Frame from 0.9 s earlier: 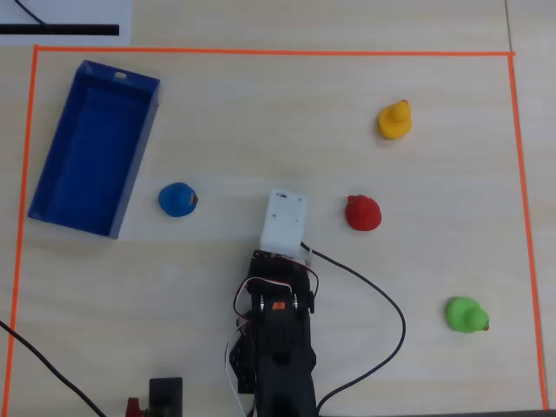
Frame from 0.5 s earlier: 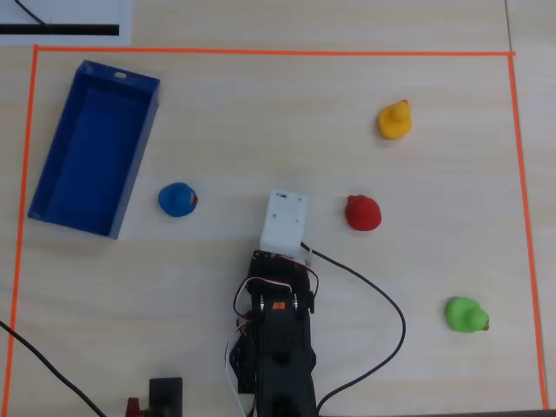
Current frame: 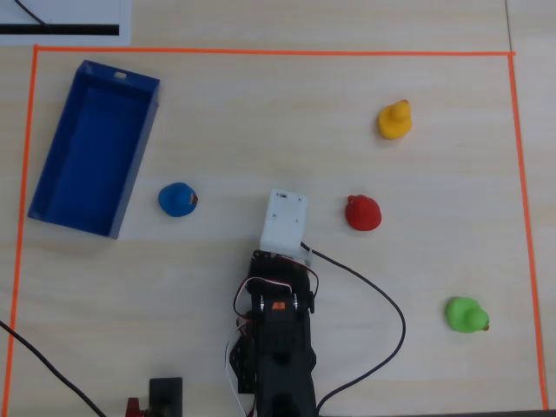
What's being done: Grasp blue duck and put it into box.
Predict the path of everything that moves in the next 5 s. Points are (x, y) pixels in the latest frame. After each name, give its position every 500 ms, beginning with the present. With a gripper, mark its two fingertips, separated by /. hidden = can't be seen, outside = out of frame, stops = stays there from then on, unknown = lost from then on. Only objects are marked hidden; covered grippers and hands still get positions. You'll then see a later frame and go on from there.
black robot gripper: (275, 263)/(281, 264) (275, 263)/(281, 264) (275, 263)/(281, 264) (249, 247)/(266, 250) (206, 220)/(243, 225) (170, 198)/(221, 205) (161, 195)/(208, 203) (161, 196)/(201, 203) (172, 201)/(197, 205) (174, 202)/(191, 206) (174, 199)/(191, 203)

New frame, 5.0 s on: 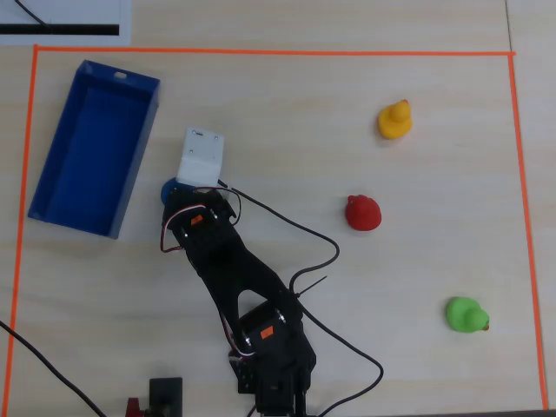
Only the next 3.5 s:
blue rubber duck: (179, 195) hidden hidden hidden (85, 181) stops
black robot gripper: (174, 199)/(191, 203) (138, 180)/(156, 185) (103, 162)/(121, 166) (74, 174)/(97, 179) (118, 138)/(143, 145) (250, 216)/(268, 224) (265, 245)/(276, 249) (275, 262)/(281, 264)

